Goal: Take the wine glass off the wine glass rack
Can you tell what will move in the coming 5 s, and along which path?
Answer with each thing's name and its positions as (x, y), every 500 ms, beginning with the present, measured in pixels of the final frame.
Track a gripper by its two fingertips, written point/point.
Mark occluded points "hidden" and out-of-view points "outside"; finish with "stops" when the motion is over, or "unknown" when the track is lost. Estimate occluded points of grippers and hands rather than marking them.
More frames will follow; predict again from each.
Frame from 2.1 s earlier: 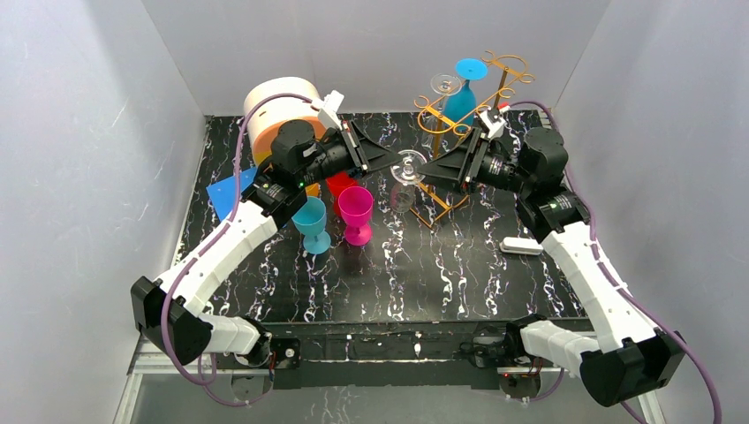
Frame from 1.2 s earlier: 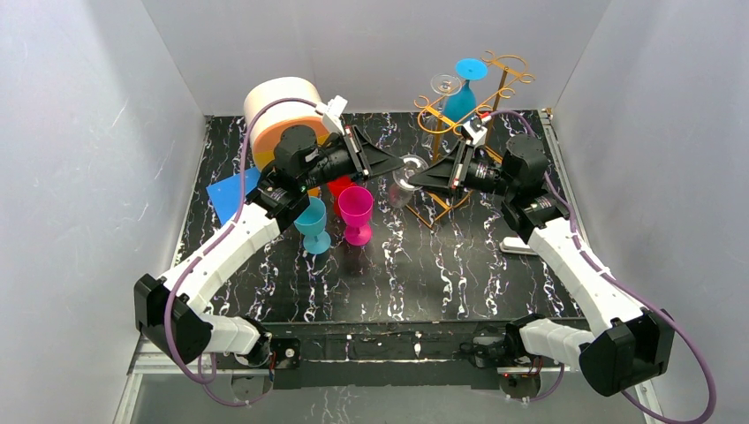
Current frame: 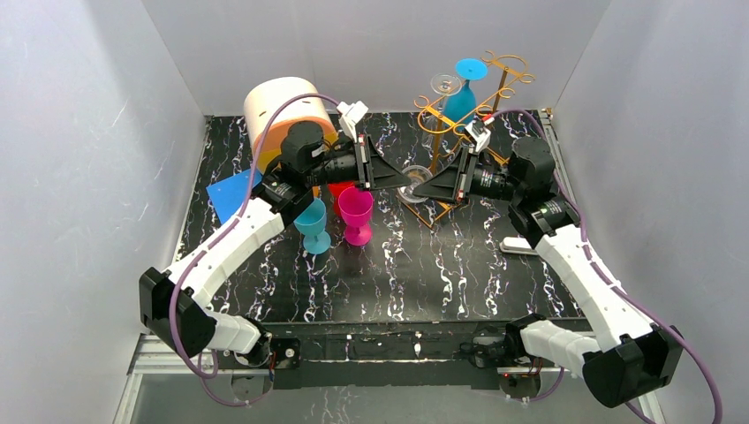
clear wine glass: (414, 185) (417, 196) (415, 197) (409, 195) (403, 202) (406, 201) (393, 204) (382, 208) stops
robot's left gripper: (411, 181)/(411, 181) (415, 192)/(416, 192) (412, 194)/(413, 195) (406, 194)/(408, 195) (372, 178)/(397, 185) (343, 156)/(371, 153) (342, 157)/(366, 148) (340, 159)/(359, 152) (350, 172)/(361, 169) (361, 185)/(367, 184) (364, 190)/(365, 190)
robot's right gripper: (413, 189)/(414, 190) (411, 200)/(412, 203) (410, 205)/(410, 205) (406, 207)/(406, 207) (401, 220)/(401, 220) (406, 232)/(406, 232) (401, 257)/(401, 257) (402, 265)/(402, 265) (405, 254)/(405, 254) stops

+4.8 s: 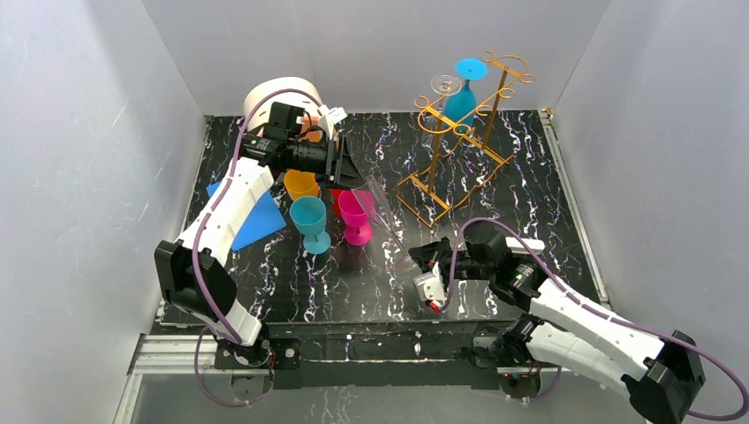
clear wine glass: (379, 211) (377, 211) (376, 208) (375, 203) (374, 198) (380, 183) (382, 169) (380, 172) (378, 180) stops
robot's left gripper: (362, 189)/(369, 188) (362, 190)/(364, 190) (362, 184)/(363, 184) (358, 179)/(360, 179) (356, 175)/(358, 175) (361, 161)/(364, 161) (362, 141)/(365, 141) (362, 153)/(365, 153) stops
robot's right gripper: (408, 253)/(408, 253) (407, 249)/(407, 249) (408, 247)/(407, 245) (408, 249)/(407, 242) (410, 250)/(408, 241) (426, 227)/(431, 217) (429, 226)/(453, 216) (453, 215)/(481, 231) (460, 205)/(493, 218) (470, 205)/(496, 225) (468, 197)/(492, 217)

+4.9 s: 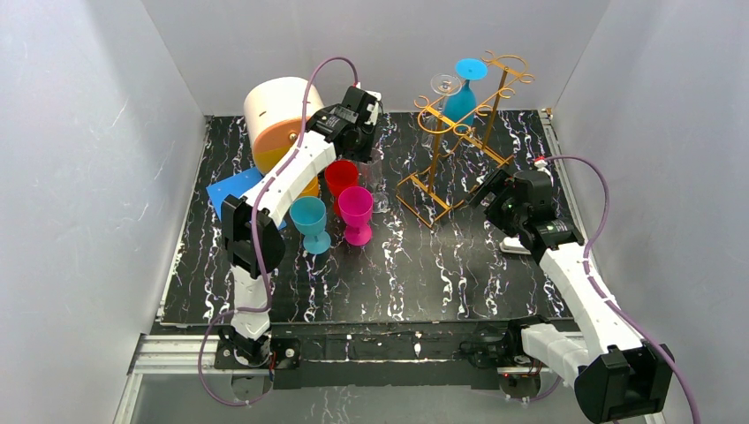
robot's left gripper: (360, 157)/(363, 158) (362, 149)/(365, 149) (361, 153)/(364, 154) (354, 153)/(369, 156) (351, 143)/(375, 146) (353, 121)/(380, 119) (393, 76)/(411, 69) (412, 85)/(425, 76) (420, 83)/(431, 75) (421, 83)/(431, 76) (422, 95)/(430, 89)
robot's right gripper: (467, 197)/(491, 217) (462, 198)/(485, 218) (462, 197)/(485, 217) (463, 196)/(485, 217) (463, 198)/(486, 219) (465, 190)/(488, 211) (463, 191)/(485, 212) (460, 196)/(481, 217) (460, 189)/(482, 210) (475, 99)/(496, 113) (455, 66)/(473, 77)

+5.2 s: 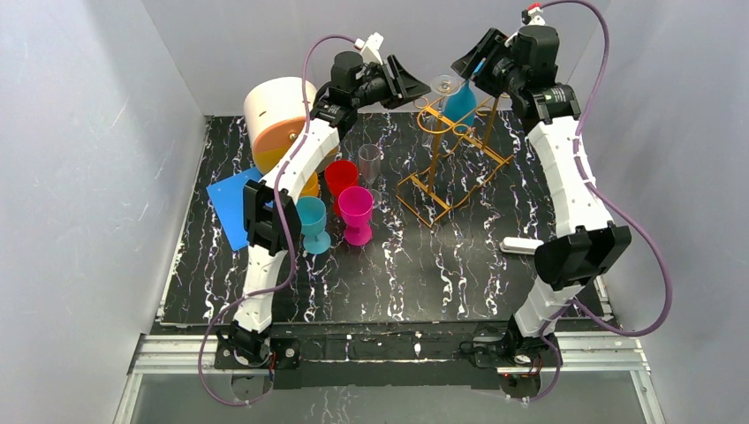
clear wine glass: (438, 112) (434, 113) (434, 113) (434, 112) (434, 112) (434, 112) (434, 112) (433, 112) (430, 109) (428, 106) (426, 103)
robot's left gripper: (422, 95)/(430, 90) (421, 92)/(428, 89) (422, 106)/(425, 105) stops
robot's right gripper: (455, 64)/(472, 76) (447, 75)/(461, 83) (447, 79)/(461, 87) (445, 82)/(454, 89) (449, 87)/(452, 90) (449, 87)/(451, 91) (448, 87)/(451, 89) (447, 84)/(447, 85) (444, 76)/(444, 77) stops

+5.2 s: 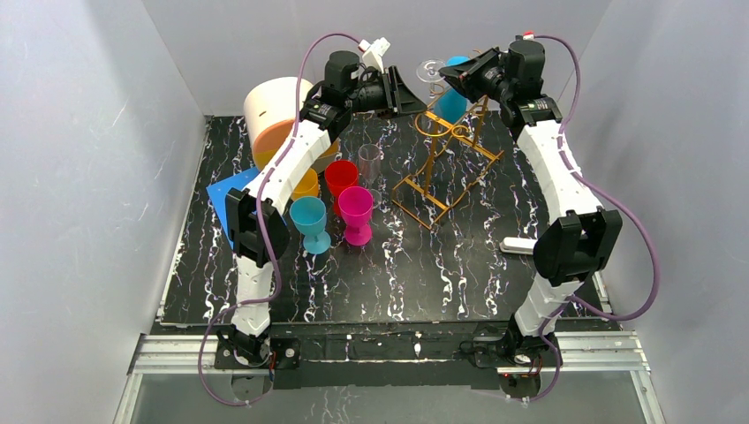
clear wine glass: (426, 102) (416, 100) (409, 100) (369, 108) (367, 121) (366, 134) (369, 149) (385, 167) (394, 185) stops
robot's left gripper: (421, 110)/(427, 108) (419, 110)/(428, 107) (389, 104)/(407, 97) (328, 102)/(354, 92) (305, 106)/(335, 99) (331, 123)/(349, 124) (344, 136)/(352, 137) (355, 158)/(362, 158) (412, 204)/(414, 205) (403, 206)/(408, 207) (405, 209)/(406, 209)
robot's right gripper: (442, 71)/(443, 72) (428, 69)/(428, 70) (420, 71)/(420, 71) (397, 74)/(398, 75) (375, 96)/(375, 97) (368, 112)/(368, 112) (371, 127)/(371, 127) (378, 145)/(379, 144) (402, 167)/(402, 167) (404, 185)/(405, 185) (406, 190)/(407, 190)

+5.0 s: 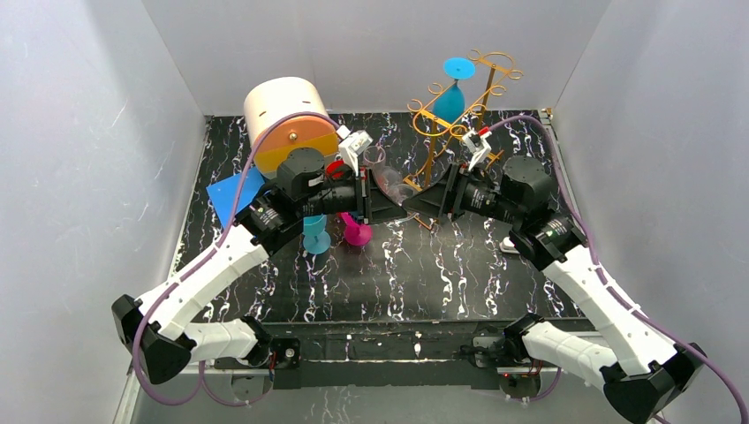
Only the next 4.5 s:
clear wine glass: (394, 191) (394, 198) (399, 217) (407, 226) (412, 228) (414, 228) (415, 228) (417, 228) (418, 224) (419, 219)
robot's left gripper: (405, 212)/(406, 212) (403, 220)/(404, 221) (395, 253)/(395, 255) (387, 271)/(387, 273) (388, 274)/(387, 276) (388, 275)/(387, 277) (379, 271)/(378, 273) (373, 265)/(372, 266) (370, 259)/(368, 261) (368, 249)/(365, 255)
robot's right gripper: (402, 200)/(413, 199) (405, 198)/(425, 198) (427, 173)/(443, 179) (440, 192)/(444, 199) (440, 204)/(438, 210) (443, 205)/(438, 210) (442, 207)/(439, 210) (442, 206)/(440, 208) (440, 204)/(440, 204) (440, 198)/(440, 198)

